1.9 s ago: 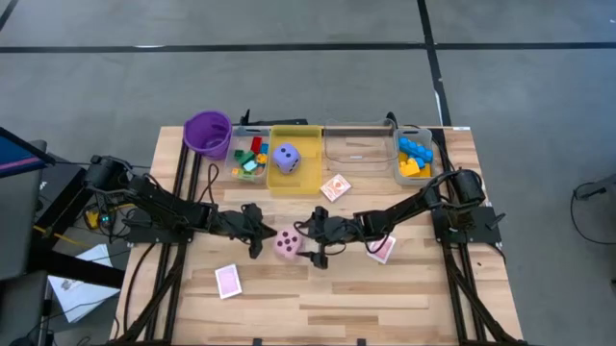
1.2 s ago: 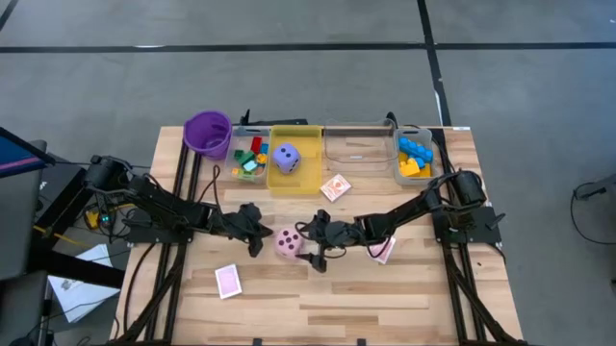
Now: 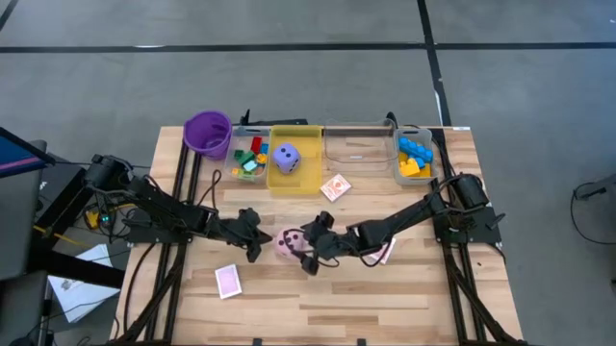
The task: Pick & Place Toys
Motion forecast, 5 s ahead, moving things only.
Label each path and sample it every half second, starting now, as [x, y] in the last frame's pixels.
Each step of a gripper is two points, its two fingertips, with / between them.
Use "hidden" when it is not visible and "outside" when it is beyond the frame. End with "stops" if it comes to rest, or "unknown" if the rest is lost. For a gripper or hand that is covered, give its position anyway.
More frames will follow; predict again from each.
pink foam die: [288, 242] [289, 244] [290, 226] [292, 208] [294, 190] [301, 158] [295, 173] [293, 177] [305, 171] [302, 177] [301, 177]
robot's left gripper: [272, 239]/[272, 239] [275, 239]/[275, 239] [276, 241]/[276, 241] [278, 242]/[278, 242] [261, 204]/[261, 204] [253, 202]/[253, 202] stops
robot's right gripper: [291, 252]/[301, 228] [291, 257]/[300, 234] [285, 252]/[296, 230] [287, 249]/[297, 229] [289, 201]/[304, 183] [295, 166]/[312, 151] [292, 181]/[305, 163] [289, 188]/[299, 166] [294, 181]/[305, 159] [298, 204]/[304, 175] [351, 303]/[340, 266]

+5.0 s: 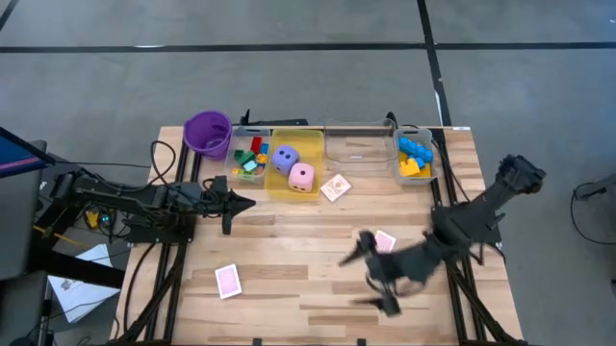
robot's left gripper: [256, 202]/[256, 202] [256, 202]/[256, 202] [256, 202]/[256, 202] [257, 201]/[257, 201] [257, 201]/[257, 201] [257, 200]/[257, 200] [257, 198]/[257, 198] [257, 195]/[257, 195] [257, 192]/[257, 192] [264, 196]/[264, 196] [271, 200]/[271, 200]
robot's right gripper: [351, 303]/[340, 266] [347, 323]/[347, 286] [315, 293]/[322, 265] [311, 295]/[316, 265] [311, 309]/[309, 275] [294, 290]/[299, 260] [299, 259]/[307, 233] [376, 234]/[393, 217] [382, 246]/[397, 235] [388, 254]/[402, 244] [381, 250]/[396, 238]

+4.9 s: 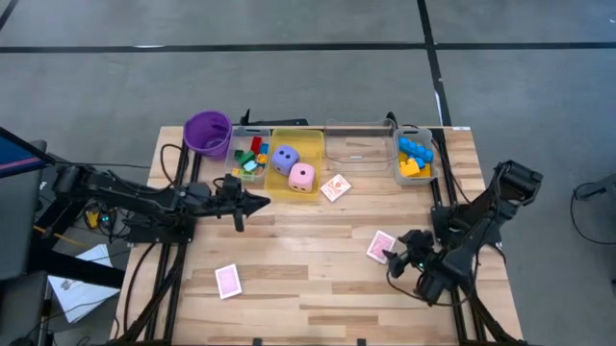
red-backed card deck: [381, 247] [381, 247] [377, 249] [369, 252] [361, 255] [358, 257] [358, 257] [358, 257] [356, 258] [353, 260] [350, 231]
robot's right gripper: [383, 251]/[398, 239] [379, 248]/[394, 235] [379, 251]/[392, 240] [369, 282]/[377, 268] [365, 279]/[372, 263] [365, 268]/[374, 251] [363, 266]/[374, 249] [363, 267]/[373, 248] [353, 276]/[361, 252] [351, 268]/[359, 250] [343, 239]/[355, 225]

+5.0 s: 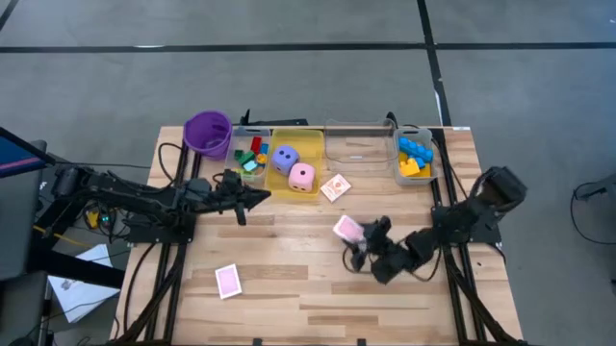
red-backed card deck: [350, 231] [364, 165] hidden [372, 145] stops
lilac-backed card deck: [228, 282] [228, 282] [228, 282] [228, 282] [228, 282] [228, 282] [228, 282] [228, 282] [231, 281] [243, 277] [255, 255]
robot's left gripper: [272, 193]/[272, 193] [270, 182]/[270, 182] [270, 182]/[270, 182] [270, 182]/[270, 182] [273, 200]/[273, 200] [273, 217]/[273, 217] [264, 239]/[264, 239] [231, 279]/[231, 279] [225, 283]/[225, 283] [241, 283]/[241, 283] [266, 241]/[266, 241]
robot's right gripper: [343, 239]/[355, 225] [356, 172]/[372, 163] [367, 152]/[387, 145] [343, 175]/[360, 162] [334, 219]/[347, 203] [321, 238]/[332, 220] [313, 243]/[322, 224] stops

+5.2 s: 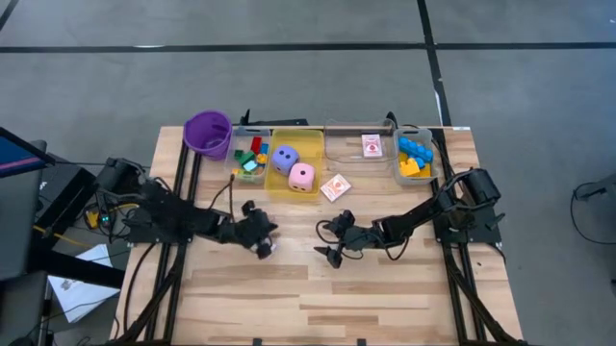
lilac-backed card deck: [260, 242] [259, 245] [267, 246] [277, 243] [287, 232] [286, 231] [286, 231] [288, 231] [291, 231] stops
robot's left gripper: [277, 227]/[277, 227] [268, 243]/[268, 243] [255, 251]/[255, 251] [273, 248]/[273, 248] [284, 236]/[284, 236] [282, 232]/[282, 232] [267, 219]/[267, 219] [274, 233]/[274, 233] [275, 236]/[275, 236] [279, 240]/[279, 240] [278, 232]/[278, 232]
robot's right gripper: [314, 247]/[322, 228] [315, 249]/[323, 229] [314, 249]/[322, 229] [314, 249]/[322, 229] [314, 252]/[320, 229] [312, 243]/[320, 221] [308, 241]/[316, 219] [299, 242]/[307, 220] [296, 245]/[303, 223] stops

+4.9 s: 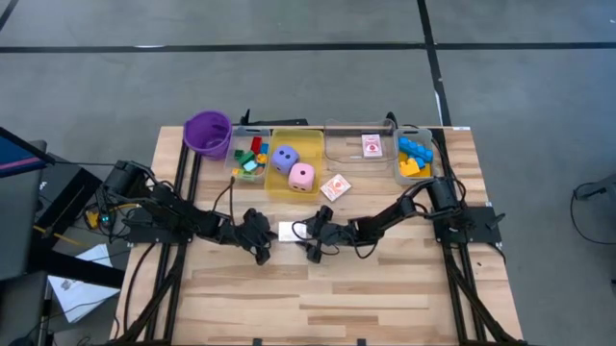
lilac-backed card deck: [293, 232] [295, 232] [329, 181] [349, 149] stops
robot's left gripper: [278, 236]/[278, 236] [279, 218]/[279, 218] [262, 186]/[262, 186] [254, 187]/[254, 187] [254, 187]/[254, 187] [254, 187]/[254, 187] [265, 204]/[265, 204] [304, 211]/[304, 211] [296, 212]/[296, 212] stops
robot's right gripper: [298, 243]/[304, 224] [300, 240]/[307, 223] [317, 198]/[331, 183] [353, 149]/[372, 144] [349, 139]/[370, 135] [341, 139]/[364, 133] [326, 197]/[342, 180] [330, 205]/[346, 192] [340, 188]/[345, 184] [343, 181]/[344, 181] [334, 192]/[334, 192]

